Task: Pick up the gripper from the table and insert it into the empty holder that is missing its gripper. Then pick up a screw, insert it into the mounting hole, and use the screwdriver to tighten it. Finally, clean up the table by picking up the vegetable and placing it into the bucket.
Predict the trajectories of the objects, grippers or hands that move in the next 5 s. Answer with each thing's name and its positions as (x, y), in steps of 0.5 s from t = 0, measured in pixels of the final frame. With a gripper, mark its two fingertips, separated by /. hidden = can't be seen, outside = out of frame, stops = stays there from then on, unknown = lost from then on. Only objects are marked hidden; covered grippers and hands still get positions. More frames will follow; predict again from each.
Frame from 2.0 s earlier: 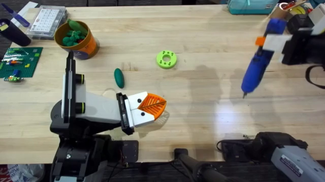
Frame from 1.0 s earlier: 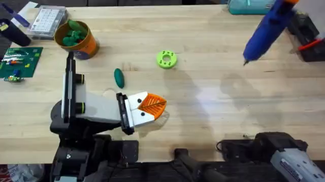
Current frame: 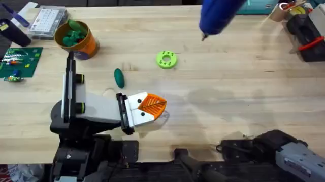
blue electric screwdriver: (223, 4) (179, 7) (142, 17) (115, 26) (110, 30) (104, 35) (105, 40) (109, 49) (110, 52) (111, 55) (112, 58)
robot's right gripper: outside outside outside outside outside (60, 11)/(60, 9) (80, 38)/(80, 37) (89, 51)/(89, 49) (93, 55)/(92, 54) (92, 57)/(91, 56) (93, 59)/(92, 57)

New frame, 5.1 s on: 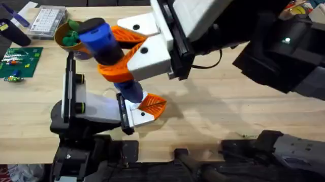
blue electric screwdriver: (112, 59) (107, 48) (102, 38) (96, 28) (120, 15) (164, 7) (182, 16) (192, 27) (198, 35) (199, 38) (198, 38)
robot's right gripper: (94, 60)/(94, 59) (95, 61)/(95, 60) (93, 60)/(93, 59) (52, 5)/(52, 3) outside outside (172, 8)/(172, 7) (183, 23)/(183, 22) (186, 31)/(186, 31) (187, 37)/(188, 31) (185, 45)/(191, 25)

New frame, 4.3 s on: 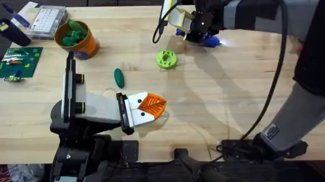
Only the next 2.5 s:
robot's right gripper: (186, 33)/(186, 33) (185, 44)/(190, 24) (188, 47)/(193, 27) stops

